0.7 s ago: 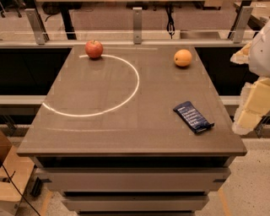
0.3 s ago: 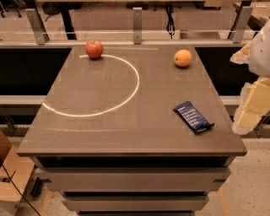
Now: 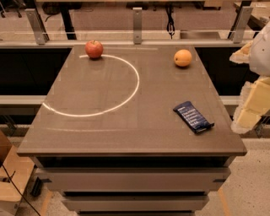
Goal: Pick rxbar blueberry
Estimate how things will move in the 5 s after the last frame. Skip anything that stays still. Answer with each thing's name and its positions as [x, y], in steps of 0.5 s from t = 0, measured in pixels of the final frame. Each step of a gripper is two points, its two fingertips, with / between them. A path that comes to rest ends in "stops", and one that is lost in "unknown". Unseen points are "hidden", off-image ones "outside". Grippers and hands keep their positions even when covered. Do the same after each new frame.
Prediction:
robot gripper: [237, 129]/[231, 59] [225, 127]/[224, 61] [219, 126]/[221, 63] [213, 127]/[217, 66] [198, 128]/[205, 73] [192, 128]/[201, 76] [189, 129]/[199, 79] [189, 132]/[200, 85] [187, 137]/[198, 95] [185, 139]/[194, 103] [185, 133]/[190, 108]

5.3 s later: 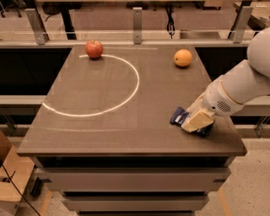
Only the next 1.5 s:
dark blue snack bar: [191, 122] [189, 105] [187, 87] [186, 75]
robot gripper: [185, 127]/[188, 111] [183, 110]/[186, 92] [181, 93]/[184, 74] [180, 81]/[182, 62]

